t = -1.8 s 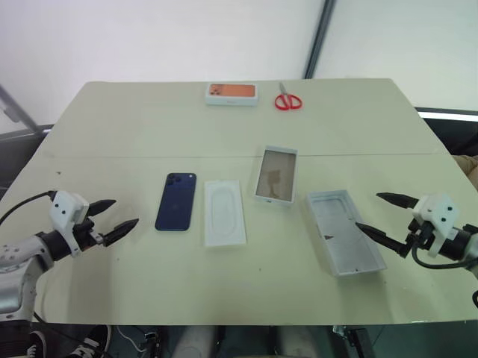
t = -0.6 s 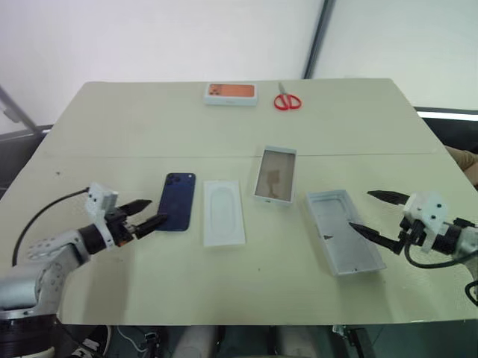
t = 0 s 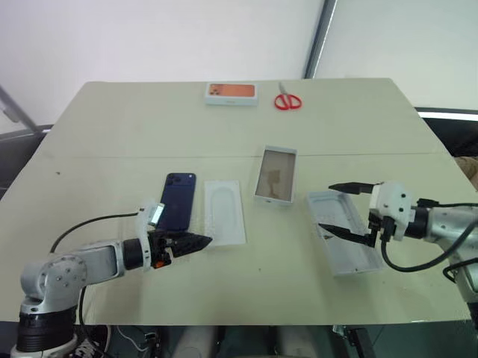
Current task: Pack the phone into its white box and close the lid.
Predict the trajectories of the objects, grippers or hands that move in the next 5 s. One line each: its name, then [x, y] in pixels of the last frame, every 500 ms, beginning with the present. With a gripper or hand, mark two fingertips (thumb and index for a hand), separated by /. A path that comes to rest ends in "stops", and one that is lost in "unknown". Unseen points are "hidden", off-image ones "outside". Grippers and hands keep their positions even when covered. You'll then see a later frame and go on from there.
white insert tray: [224, 213] [226, 213] [228, 213] [228, 213] [218, 202] [209, 191] [204, 184] [206, 180] [204, 169] [206, 167] [225, 178]
white box base with brown interior: [276, 176] [278, 176] [278, 176] [278, 176] [272, 175] [269, 174] [271, 174] [270, 177] [263, 191] [257, 203] [254, 208]
left gripper: [205, 238]/[213, 239] [219, 224]/[223, 222] [214, 233]/[220, 233] [215, 234]/[219, 233] [203, 226]/[207, 225] [192, 217]/[196, 215] [188, 210]/[191, 209] [190, 207]/[194, 205] [187, 198]/[191, 196] [189, 196]/[193, 194] [207, 205]/[211, 203]
right gripper: [328, 187]/[317, 224] [323, 186]/[313, 222] [324, 184]/[312, 220] [323, 184]/[311, 220] [301, 179]/[291, 214] [280, 178]/[271, 211] [267, 183]/[259, 209] [262, 198]/[260, 206] [260, 217]/[257, 223] [252, 224]/[250, 243] [276, 211]/[272, 242]

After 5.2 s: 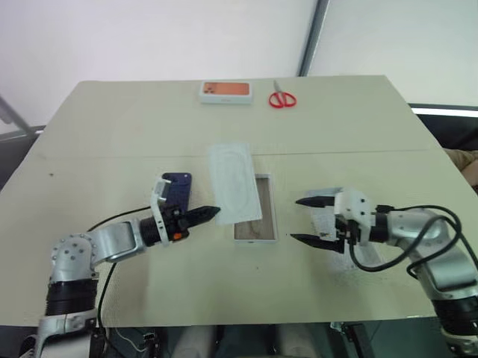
white insert tray: [235, 183] [253, 193] [254, 207] stops
left gripper: [217, 210]/[221, 209] [234, 218]/[238, 216] [234, 217]/[243, 216] [230, 206]/[239, 204] [187, 184]/[199, 189] [187, 186]/[201, 191] [188, 189]/[204, 194] [192, 189]/[207, 195] [193, 190]/[208, 196] [195, 191]/[210, 196] [191, 192]/[206, 195]
right gripper: [295, 202]/[289, 235] [303, 194]/[295, 225] [300, 192]/[291, 225] [277, 178]/[270, 196] [240, 196]/[239, 198] [243, 201]/[241, 203] [245, 205]/[243, 207] [258, 205]/[258, 207] [259, 207]/[258, 209] [254, 202]/[253, 204] [246, 202]/[245, 204]

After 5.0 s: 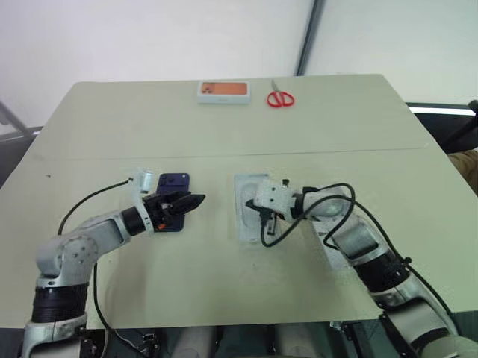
left gripper: [191, 192]/[206, 195] [152, 183]/[159, 180] [151, 196]/[155, 194] [158, 200]/[164, 197] [163, 201]/[169, 198] [171, 201]/[179, 197] [179, 201]/[187, 197] [176, 206]/[181, 203] [174, 212]/[179, 209] [174, 210]/[178, 208] [173, 205]/[177, 203]
right gripper: [246, 202]/[245, 204] [207, 179]/[205, 181] [190, 196]/[189, 199] [185, 201]/[184, 204] [190, 203]/[189, 206] [190, 203]/[189, 206] [189, 203]/[188, 206] [187, 204]/[186, 207] [187, 204]/[186, 207] [189, 196]/[187, 203] [201, 187]/[197, 205]

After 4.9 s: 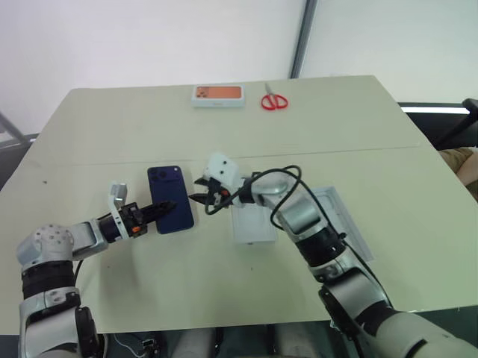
dark blue phone: [170, 199] [174, 197] [180, 197] [181, 197] [177, 187] [182, 186] [196, 191] [215, 199] [228, 207] [238, 209] [239, 211]
white insert tray: [251, 210] [252, 209] [256, 208] [254, 209] [245, 209] [238, 212] [237, 213] [238, 213] [238, 213] [238, 213] hidden
white box base with brown interior: [251, 211] [252, 210] [256, 210] [254, 210] [245, 211] [238, 213] stops
left gripper: [173, 206]/[177, 204] [175, 204]/[179, 201] [181, 203]/[186, 201] [182, 203]/[187, 201] [178, 194]/[183, 192] [183, 192]/[187, 190] [197, 198]/[201, 195] [215, 206]/[220, 204] [228, 213]/[233, 211] [229, 209]/[237, 203] [221, 204]/[228, 198]
right gripper: [193, 182]/[188, 196] [234, 207]/[233, 239] [249, 228]/[250, 243] [252, 232]/[252, 244] [241, 233]/[240, 244] [231, 234]/[230, 258] [246, 217]/[242, 254] [274, 199]/[268, 235] [290, 189]/[282, 224] [287, 191]/[279, 226] [284, 191]/[277, 225]

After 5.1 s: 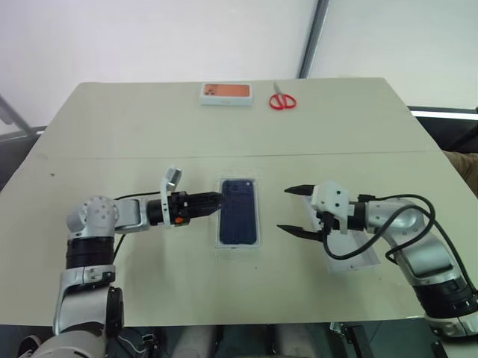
dark blue phone: [238, 211] [238, 211] [238, 211] [248, 213] [274, 217] [298, 220] [298, 220] [298, 220] [294, 219] stops
white box base with brown interior: [238, 213] [238, 213] [238, 213] [248, 215] [274, 219] [298, 222] [298, 222] [298, 222] [295, 220] stops
white box lid: [340, 229] [340, 229] [340, 229] [347, 232] [361, 235] [376, 236] [376, 236] [376, 236] [378, 235] [379, 232] [379, 231]
left gripper: [220, 203]/[226, 198] [193, 192]/[199, 191] [216, 210]/[217, 212] [227, 211]/[228, 213] [251, 214]/[252, 216] [274, 218]/[276, 219] [274, 216]/[276, 218] [274, 216]/[276, 218] [260, 211]/[262, 212] [240, 198]/[246, 206] [214, 181]/[228, 198]
right gripper: [284, 191]/[276, 225] [273, 199]/[271, 206] [261, 211]/[259, 213] [270, 212]/[269, 214] [295, 215]/[294, 217] [317, 216]/[317, 219] [318, 216]/[317, 219] [318, 216]/[317, 219] [322, 210]/[321, 212] [334, 203]/[328, 215] [350, 198]/[335, 228]

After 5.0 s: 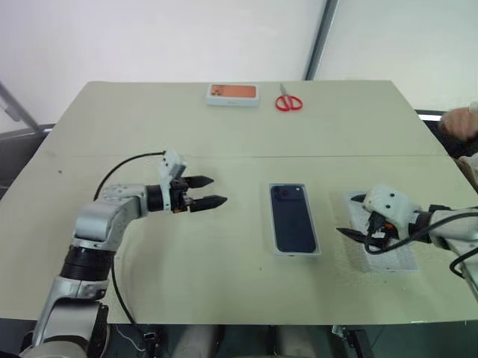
white box lid: [379, 231] [381, 231] [379, 230] [379, 230] [376, 229] [358, 186] [292, 170] [257, 179] [257, 192] [256, 206] [270, 209]
left gripper: [214, 181]/[228, 198] [212, 186]/[216, 219] [217, 192]/[220, 227] [219, 194]/[221, 229] [220, 193]/[223, 227] [220, 187]/[225, 219] [213, 177]/[223, 204] [216, 178]/[226, 200] [228, 191]/[234, 204] [240, 203]/[242, 207] [264, 203]/[265, 205]
right gripper: [350, 198]/[335, 228] [361, 203]/[343, 232] [357, 201]/[336, 227] [354, 216]/[332, 233] [350, 230]/[344, 236] [336, 186]/[331, 189] [280, 171]/[275, 170] [253, 177]/[247, 174] [254, 190]/[245, 185] [255, 203]/[243, 195] [276, 196]/[273, 189]
human hand: [451, 136]/[441, 128] [388, 107]/[382, 104] [414, 108]/[406, 101] [466, 148]/[459, 148] [472, 152]/[464, 152] [451, 143]/[444, 144] [456, 143]/[448, 144] [457, 144]/[449, 145] outside outside outside

